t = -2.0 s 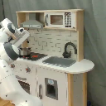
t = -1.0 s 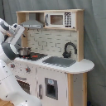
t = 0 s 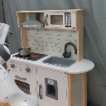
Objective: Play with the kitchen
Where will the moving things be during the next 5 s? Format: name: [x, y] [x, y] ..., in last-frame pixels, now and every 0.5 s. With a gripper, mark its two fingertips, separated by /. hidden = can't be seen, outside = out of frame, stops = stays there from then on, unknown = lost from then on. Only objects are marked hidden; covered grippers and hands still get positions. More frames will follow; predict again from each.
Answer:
robot gripper: [12, 34]/[9, 44] outside outside outside outside outside outside outside [3, 68]/[4, 79] [8, 69]/[8, 81] [11, 71]/[9, 80]

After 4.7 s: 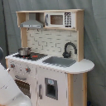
robot gripper: [10, 70]/[9, 81] [12, 72]/[9, 80] [15, 73]/[10, 79] [19, 72]/[11, 71] [16, 68]/[14, 70] [11, 65]/[15, 74] [10, 64]/[14, 72] [9, 63]/[14, 69] [8, 62]/[15, 69] [8, 63]/[15, 70] [9, 62]/[16, 70]

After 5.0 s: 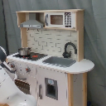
robot gripper: [9, 62]/[16, 70] [10, 62]/[16, 69] [11, 63]/[16, 69] [12, 64]/[16, 69] [12, 63]/[17, 70] [11, 62]/[17, 71] [11, 62]/[17, 70] [12, 63]/[16, 68] [12, 63]/[15, 67] [12, 63]/[15, 67] [11, 64]/[15, 66]

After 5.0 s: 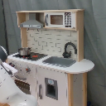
robot gripper: [11, 64]/[15, 66] [10, 64]/[14, 66] [10, 64]/[14, 65] [10, 64]/[15, 65] [9, 64]/[15, 65] [7, 66]/[16, 66] [6, 66]/[15, 67] [6, 66]/[15, 68] [8, 65]/[16, 70] [10, 66]/[18, 72] [11, 66]/[18, 72]

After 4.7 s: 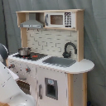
robot gripper: [11, 67]/[18, 72] [11, 66]/[18, 72] [11, 66]/[19, 72] [12, 66]/[20, 74] [15, 68]/[21, 77] [16, 69]/[21, 79] [17, 71]/[20, 80] [18, 71]/[20, 81] [21, 73]/[19, 82] [22, 75]/[20, 84] [23, 77]/[21, 85]

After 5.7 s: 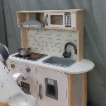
white oven door with window and gray handle: [23, 88] [23, 88] [23, 88] [22, 88] [21, 89] [19, 89] [18, 90] [17, 90] [14, 91] stops
robot gripper: [24, 77]/[21, 86] [24, 76]/[23, 85] [24, 76]/[24, 84] [23, 78]/[23, 82] [21, 80]/[21, 82] [19, 81]/[19, 82] [17, 81]/[17, 83] [14, 81]/[14, 83] [10, 81]/[10, 83] [9, 80]/[9, 84] [9, 78]/[9, 87]

